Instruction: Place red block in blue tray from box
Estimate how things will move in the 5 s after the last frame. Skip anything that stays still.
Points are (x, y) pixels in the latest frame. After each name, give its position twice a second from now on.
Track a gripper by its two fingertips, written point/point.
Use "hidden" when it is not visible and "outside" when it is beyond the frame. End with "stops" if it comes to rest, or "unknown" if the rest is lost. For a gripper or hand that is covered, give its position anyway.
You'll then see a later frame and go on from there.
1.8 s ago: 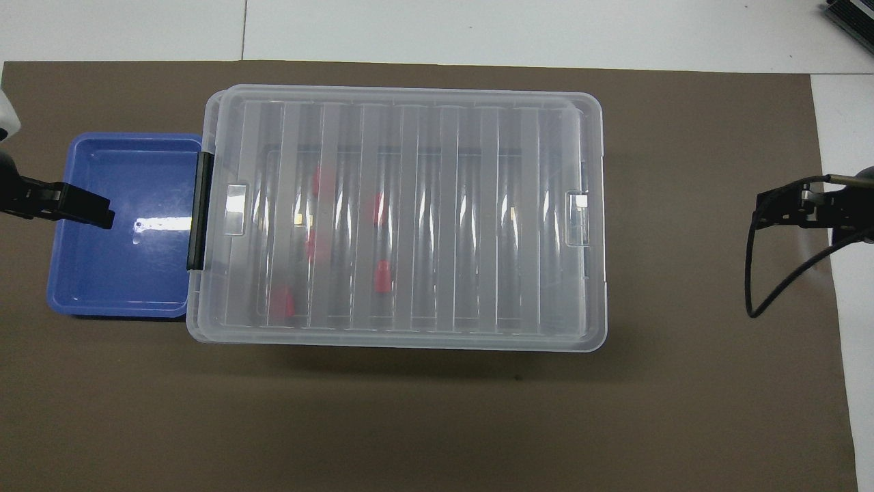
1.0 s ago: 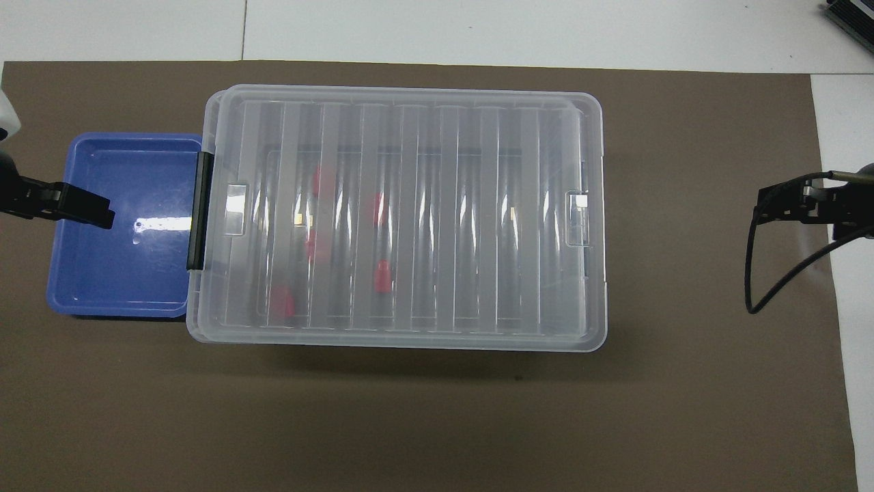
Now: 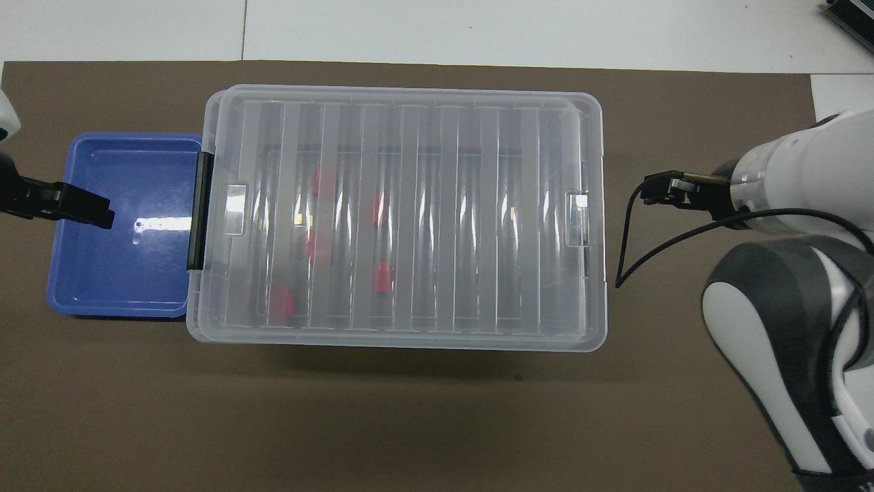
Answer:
clear plastic lid: (406, 216) (406, 216) (406, 216) (439, 217) (485, 219) (541, 220) stops
robot's left gripper: (103, 218)/(29, 209) (103, 218)/(29, 209) (103, 218)/(29, 209) (103, 218)/(29, 210) (162, 184)/(90, 199) (253, 186)/(190, 201) (302, 202)/(250, 219) (328, 228)/(287, 246) (328, 240)/(291, 256) (336, 240)/(300, 255) (326, 243)/(310, 250)
robot's right gripper: (713, 211)/(650, 196) (647, 226)/(590, 214) (641, 240)/(586, 233) (680, 238)/(625, 232) (739, 237)/(682, 238) (782, 237)/(725, 242) (793, 229)/(733, 232) (764, 222)/(698, 214) (768, 216)/(696, 200) (789, 223)/(714, 205) (796, 236)/(723, 217)

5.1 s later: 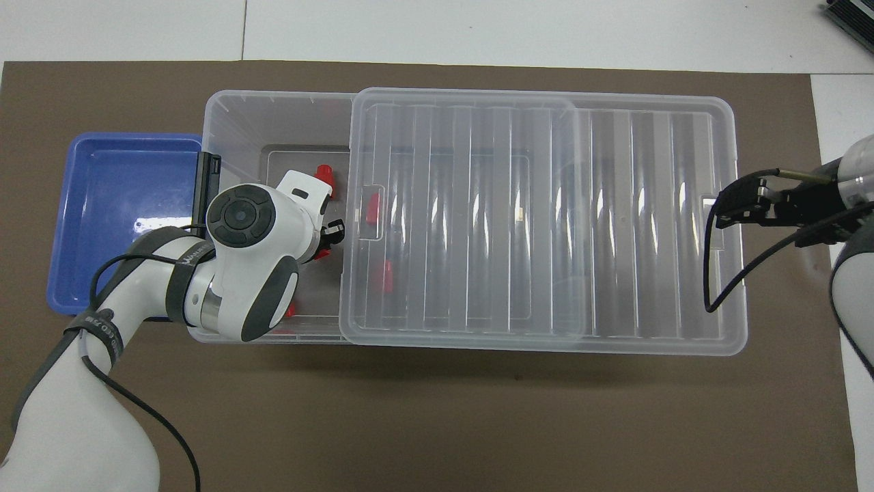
clear plastic lid: (544, 220) (544, 220) (544, 220) (544, 220) (544, 220) (543, 220) (514, 219) (469, 218) (419, 217) (406, 216) (400, 216)
red block: (317, 242) (270, 224) (167, 223) (22, 229) (51, 232) (89, 234) (124, 233) (134, 233) stops
robot's left gripper: (324, 241)/(308, 248) (287, 218)/(268, 225) (185, 218)/(161, 225) (28, 235)/(1, 236) (60, 239)/(37, 239) (114, 241)/(95, 240) (139, 237)/(121, 236) (143, 239)/(112, 236) (130, 237)/(82, 233) (97, 236)/(36, 230) (85, 246)/(17, 235)
robot's right gripper: (797, 237)/(723, 220) (793, 236)/(719, 223) (780, 229)/(737, 220) (786, 210)/(785, 210) (783, 218)/(782, 218) (758, 223)/(757, 223) (725, 225)/(725, 225) (674, 233)/(674, 233) (624, 241)/(623, 241) (611, 243)/(610, 243) (606, 244)/(605, 244)

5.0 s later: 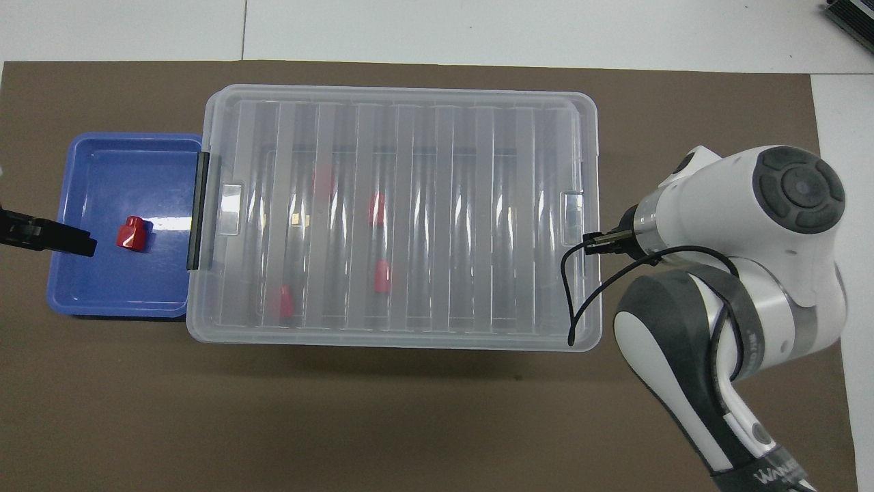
robot's left gripper: (85, 245)/(17, 235) (79, 254)/(10, 244) (72, 262)/(1, 253) (111, 249)/(39, 242) (114, 251)/(44, 246) (83, 252)/(12, 251) (80, 251)/(8, 251) (93, 250)/(22, 248) (89, 247)/(17, 245) stops
robot's right gripper: (606, 244)/(605, 245) (637, 239)/(636, 239) (735, 234)/(700, 228) (830, 223)/(757, 208) (821, 229)/(748, 213) (812, 233)/(739, 218) (805, 233)/(732, 219) stops

